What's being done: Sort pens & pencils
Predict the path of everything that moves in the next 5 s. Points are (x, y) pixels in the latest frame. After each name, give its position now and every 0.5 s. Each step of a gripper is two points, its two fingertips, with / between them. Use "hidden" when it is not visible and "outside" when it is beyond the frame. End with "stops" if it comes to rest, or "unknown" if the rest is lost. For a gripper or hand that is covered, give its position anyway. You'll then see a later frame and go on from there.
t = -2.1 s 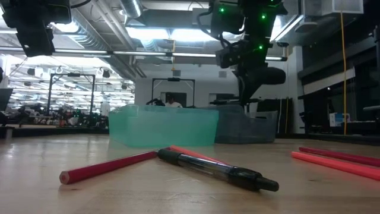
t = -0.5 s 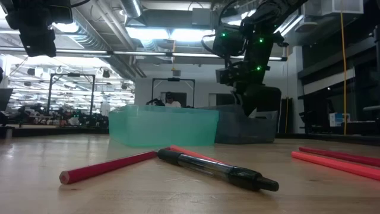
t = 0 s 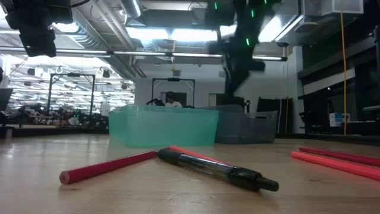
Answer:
black pen: (216, 169) (216, 169) (216, 169) (216, 169) (216, 169) (216, 169) (216, 169) (168, 159) (150, 159) (149, 158) (147, 157)
dark red pencil: (109, 166) (109, 166) (109, 166) (109, 166) (109, 166) (109, 166) (109, 166) (78, 164) (35, 158) (28, 155) (28, 155)
bright orange-red pencil: (203, 158) (203, 158) (203, 158) (203, 158) (203, 158) (203, 158) (203, 158) (223, 151) (208, 147) stops
robot's left gripper: (53, 57)/(52, 54) (53, 57)/(52, 54) (52, 57)/(51, 54) (50, 59)/(49, 56) (50, 59)/(49, 56) (46, 61)/(45, 58) (45, 62)/(43, 59) stops
robot's right gripper: (227, 97)/(225, 95) (198, 43)/(203, 52) (145, 49)/(160, 66) (151, 98)/(165, 104) (157, 110)/(170, 115) (145, 114)/(169, 123) (154, 137)/(176, 142) (153, 169)/(175, 171) (129, 161)/(154, 167) (127, 157)/(153, 163) (128, 152)/(151, 158)

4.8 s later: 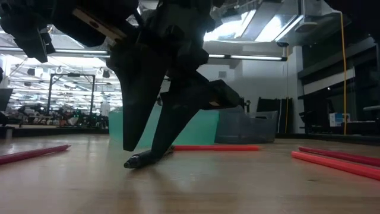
black pen: (148, 158) (145, 157) (141, 157) (141, 156) (141, 156) (141, 156) (141, 156) (141, 156) (159, 157) (187, 156) (218, 153)
robot's left gripper: (44, 62)/(42, 60) (44, 62)/(42, 60) (45, 63)/(43, 60) (43, 70)/(41, 68) (38, 87)/(36, 85) (38, 87)/(36, 85) (37, 87)/(35, 85) (33, 86)/(31, 83) (33, 85)/(31, 83) (27, 84)/(25, 81) (26, 83)/(25, 80)
robot's right gripper: (126, 153)/(150, 160) (142, 156)/(164, 161) (122, 152)/(148, 160) (117, 88)/(142, 98) (119, 95)/(143, 104) (141, 110)/(163, 116) (141, 131)/(163, 135) (138, 160)/(161, 163) (153, 171)/(174, 172) (176, 173)/(181, 173) (192, 166)/(196, 166)

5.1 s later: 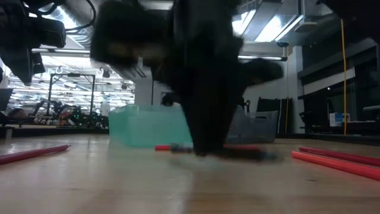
black pen: (224, 153) (249, 65) (211, 32) (246, 63) (251, 91) (243, 102) (236, 104) hidden hidden hidden hidden
robot's left gripper: (26, 83)/(24, 80) (26, 79)/(24, 76) (25, 77)/(24, 73) (18, 73)/(17, 70) (28, 65)/(28, 61) (42, 57)/(41, 52) (47, 53)/(45, 49) (46, 54)/(45, 49) (48, 54)/(47, 50) (57, 29)/(55, 24) outside
robot's right gripper: (200, 157)/(205, 157) (236, 75)/(239, 75) (208, 35)/(210, 36) (242, 69)/(243, 69) (253, 95)/(253, 95) (244, 106)/(244, 105) (236, 106)/(235, 106) (244, 124)/(244, 123) (238, 124)/(235, 121) (230, 80)/(229, 79) (238, 23)/(239, 26)

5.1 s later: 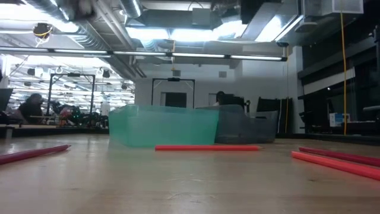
robot's left gripper: outside outside outside outside outside outside (57, 41)/(57, 40) (63, 53)/(64, 52) (88, 59)/(90, 57) (96, 59)/(100, 56) (47, 104)/(63, 102)
robot's right gripper: (244, 23)/(245, 26) (260, 36)/(260, 37) (268, 34)/(268, 37) (266, 35)/(266, 37) (272, 30)/(272, 34) (265, 37)/(265, 41) (283, 48)/(284, 49) (312, 36)/(314, 39) (316, 34)/(316, 37) (316, 35)/(315, 37) (313, 36)/(311, 38)

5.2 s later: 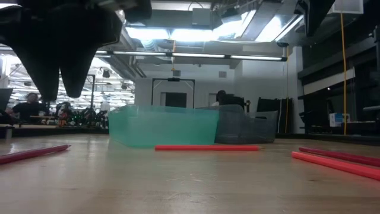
dark red pencil: (28, 155) (28, 155) (28, 155) (31, 155) (34, 155) (38, 155) (29, 129) (12, 136) (1, 146) stops
robot's left gripper: (50, 103)/(70, 100) (33, 139)/(55, 140) (21, 144)/(43, 146) (4, 177)/(30, 178) (14, 178)/(24, 178) (21, 177)/(22, 178) (20, 134)/(21, 134) (40, 58)/(40, 58) outside outside outside

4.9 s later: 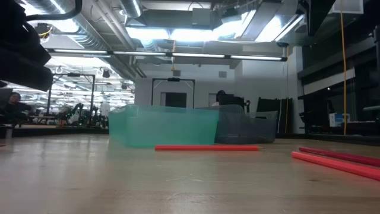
dark red pencil: (1, 146) (1, 146) (1, 146) (18, 157) (39, 163) (39, 162) (39, 162) (53, 115) (74, 80) (124, 86) (154, 89)
robot's left gripper: outside outside outside outside (11, 198)/(24, 196) (14, 186)/(18, 186) (19, 179)/(24, 179) (69, 126)/(73, 126) (82, 80)/(86, 80) (141, 82)/(144, 82) (152, 96)/(155, 96)
robot's right gripper: (314, 35)/(312, 38) (321, 31)/(318, 33) (323, 29)/(320, 32) (323, 29)/(320, 32) (323, 29)/(320, 31) (323, 29)/(320, 31) (323, 29)/(320, 31) (323, 28)/(320, 31) (323, 29)/(320, 31) (323, 29)/(320, 32) (319, 30)/(315, 33)

